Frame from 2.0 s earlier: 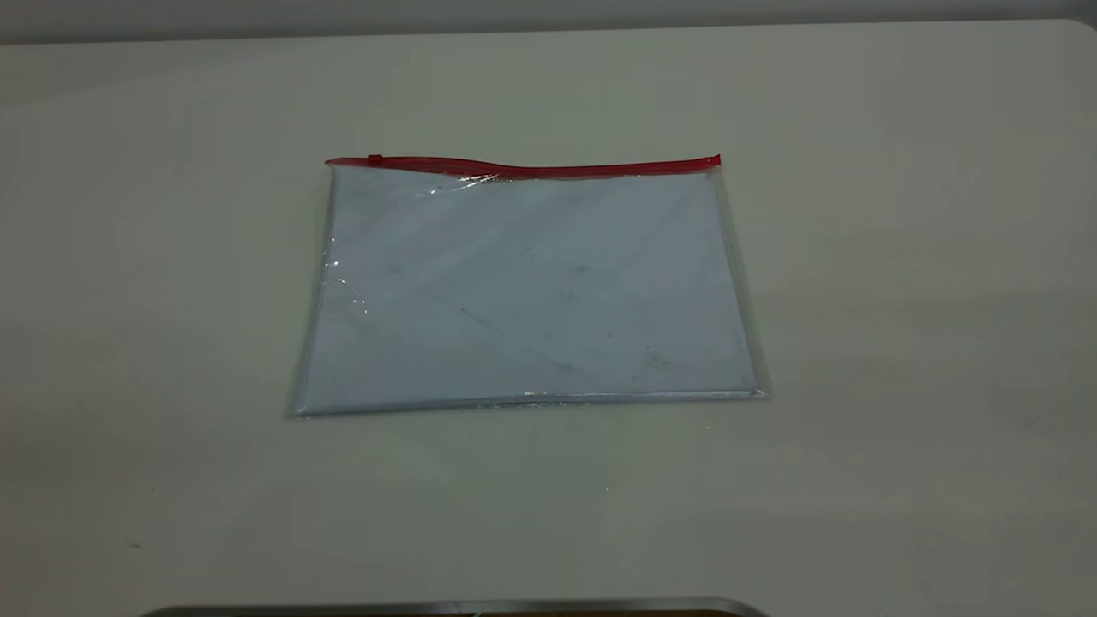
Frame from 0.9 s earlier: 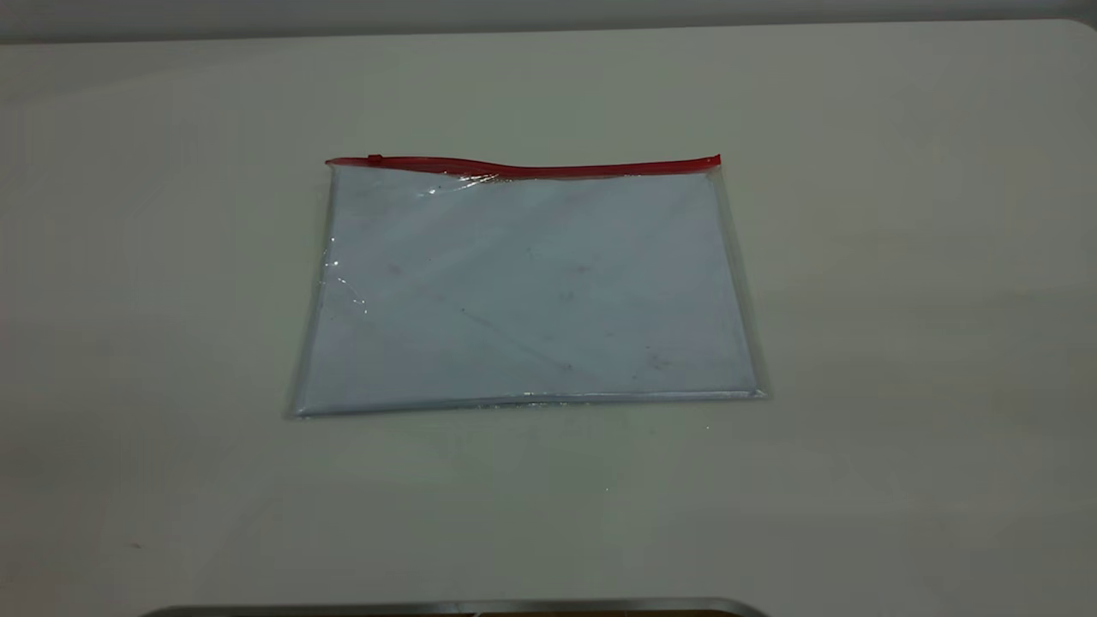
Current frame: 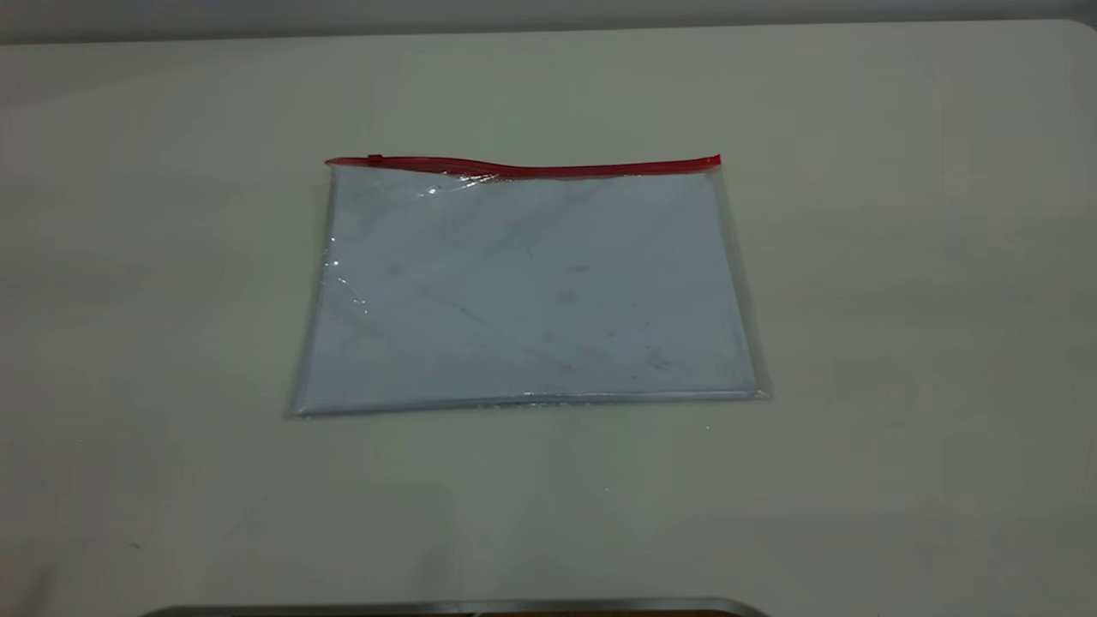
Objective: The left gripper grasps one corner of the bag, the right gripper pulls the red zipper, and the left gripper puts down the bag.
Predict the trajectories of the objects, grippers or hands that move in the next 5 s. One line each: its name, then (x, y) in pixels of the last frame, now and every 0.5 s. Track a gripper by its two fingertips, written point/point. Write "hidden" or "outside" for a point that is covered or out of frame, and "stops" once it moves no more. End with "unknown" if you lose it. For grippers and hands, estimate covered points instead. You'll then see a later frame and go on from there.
clear bag with red zipper: (528, 284) (528, 284) (528, 284) (528, 284) (528, 284) (528, 284) (523, 280) (519, 274) (539, 276) (560, 278) (581, 279)
robot's left gripper: outside outside outside (218, 71)/(270, 53) (295, 172)/(338, 154) (321, 211)/(363, 192) (367, 211)/(402, 194) (396, 163)/(399, 163) (444, 78)/(443, 81) (505, 94)/(503, 98) (542, 94)/(540, 99)
robot's right gripper: outside outside outside outside outside outside outside outside outside (636, 37)/(670, 18) (565, 34)/(601, 21)

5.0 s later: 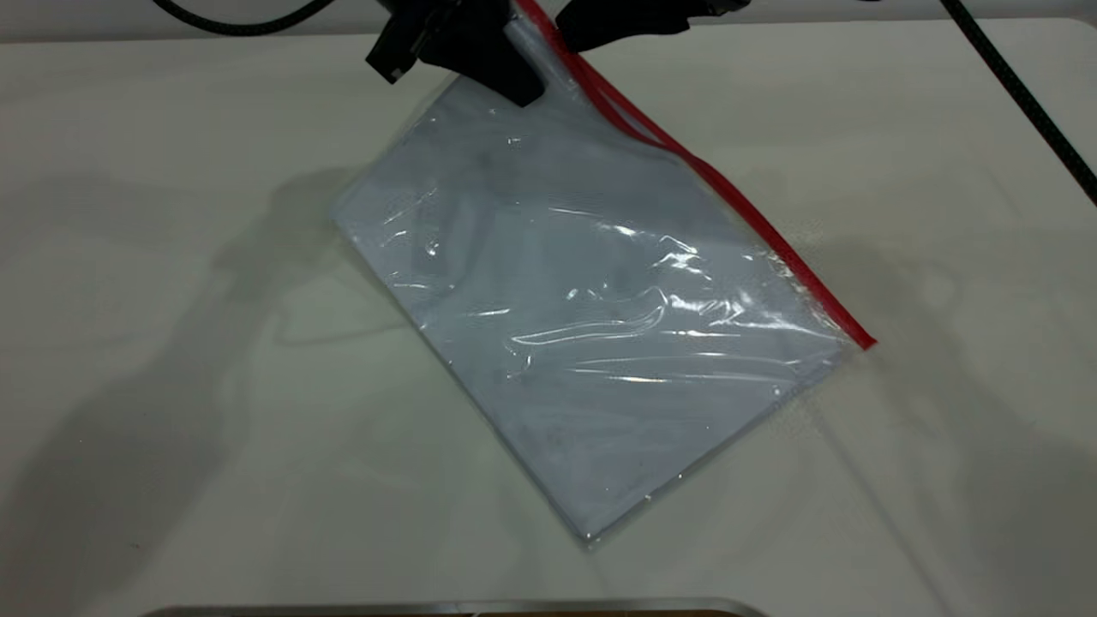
clear bag with red zipper: (581, 279) (600, 284) (605, 286) (601, 286) (588, 286) (566, 270) (533, 238) (507, 228) (458, 245) (472, 258) (487, 271)
robot's left gripper: (542, 94)/(540, 99) (570, 75)/(568, 80) (570, 75)/(568, 80) (572, 74)/(570, 79) (570, 84)/(568, 88) (540, 65)/(539, 68) (489, 43)/(488, 46) (424, 49)/(423, 52) (389, 78)/(388, 80) (409, 105)/(408, 108) (432, 94)/(430, 97)
robot's right gripper: (565, 34)/(601, 21) (567, 31)/(598, 20) (579, 27)/(584, 25) (597, 58)/(600, 56) (615, 106)/(618, 104) (628, 108)/(632, 106) (643, 122)/(648, 119) (698, 197)/(703, 193) (780, 261)/(785, 256) (761, 249)/(776, 237) (705, 213)/(731, 195)

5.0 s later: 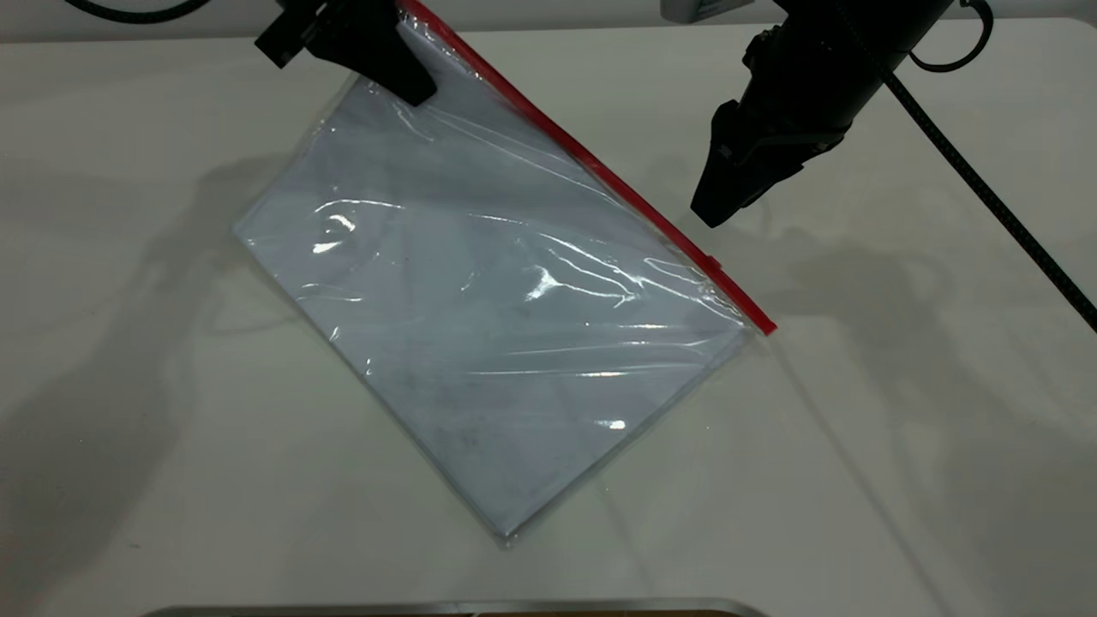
clear bag with red zipper: (487, 271) (493, 269) (497, 269) (498, 269) (504, 267) (513, 271) (514, 291) (521, 310) stops
robot's left gripper: (432, 94)/(430, 97) (441, 87)/(439, 91) (447, 81)/(444, 86) (447, 81)/(444, 85) (449, 77)/(447, 81) (451, 75)/(449, 80) (441, 49)/(441, 79) outside outside stops
robot's right gripper: (705, 213)/(731, 195) (701, 219)/(734, 196) (710, 282)/(741, 259) (730, 282)/(736, 277) (761, 300)/(763, 298) (804, 316)/(808, 311) (760, 253)/(790, 224) outside outside stops

